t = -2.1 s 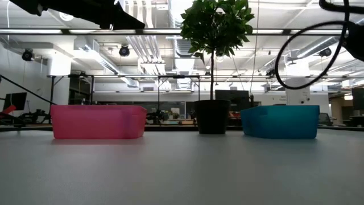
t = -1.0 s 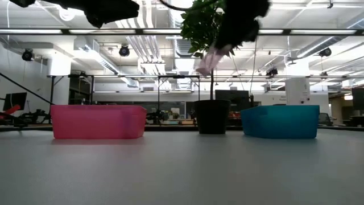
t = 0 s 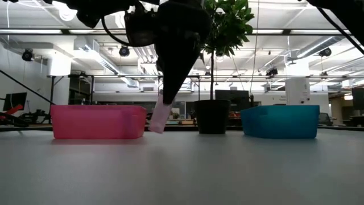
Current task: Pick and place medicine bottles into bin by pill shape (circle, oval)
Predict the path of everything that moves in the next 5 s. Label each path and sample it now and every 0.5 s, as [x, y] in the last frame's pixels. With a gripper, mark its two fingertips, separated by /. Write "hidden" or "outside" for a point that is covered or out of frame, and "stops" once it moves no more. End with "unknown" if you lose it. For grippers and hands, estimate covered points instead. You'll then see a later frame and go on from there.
pink translucent medicine bottle: [162, 112] [164, 113] [172, 122] [171, 115] [170, 109] [173, 110] [177, 119] [169, 123] stops
robot's left gripper: [130, 7]/outside [131, 6]/outside outside outside [98, 2]/outside outside outside outside outside [111, 7]/outside outside
robot's right gripper: [170, 106]/[170, 107] [172, 107]/[171, 108] [179, 113]/[179, 114] [177, 98]/[177, 100] [176, 96]/[176, 98] [176, 96]/[177, 98] [185, 109]/[185, 111] [178, 113]/[179, 115] [177, 94]/[178, 100] [218, 56]/[212, 63] [235, 23]/[228, 33]

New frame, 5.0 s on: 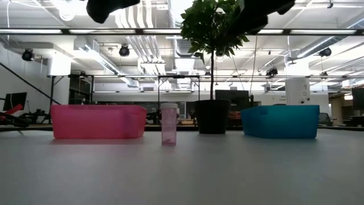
pink translucent medicine bottle: [169, 124] [169, 124] [169, 124] [169, 124] [169, 124] [169, 124] [136, 77] [116, 79] [107, 109] [106, 117] hidden
robot's left gripper: outside [169, 11]/outside [176, 76]/[179, 66] [169, 107]/[171, 110] [169, 108]/[170, 109] [169, 108]/[169, 109] [141, 61]/[141, 59] [115, 63]/[116, 63] [106, 95]/[109, 96] [105, 103]/[109, 104] [103, 110]/[107, 111]
robot's right gripper: [235, 23]/[228, 33] [258, 2]/[248, 10] outside outside outside outside/[271, 1] stops

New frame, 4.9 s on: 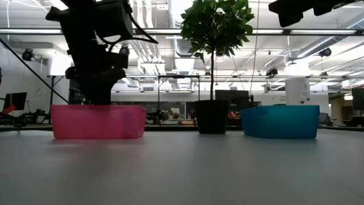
robot's left gripper: [104, 109]/[107, 110] [103, 111]/[107, 113] [100, 108]/[106, 110] [103, 93]/[107, 92] [131, 49]/[130, 44] [120, 29]/[119, 27] [102, 31]/[102, 31] [93, 41]/[93, 41] [94, 44]/[94, 44] [96, 52]/[96, 52] [97, 59]/[96, 59]
robot's right gripper: outside/[271, 4] outside/[271, 4] outside/[271, 4] outside/[271, 4] [278, 7]/[269, 10] outside/[289, 3] [312, 1]/[305, 4] [293, 39]/[291, 39] [284, 51]/[284, 51] [284, 40]/[284, 40] [285, 28]/[284, 28]

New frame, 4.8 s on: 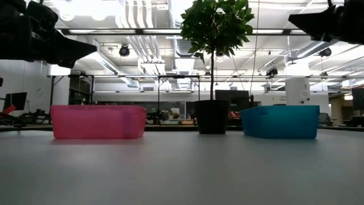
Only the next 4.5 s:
robot's right gripper: [286, 25]/[286, 25] [284, 29]/[283, 30] [284, 29]/[283, 30] [286, 53]/[285, 54] stops

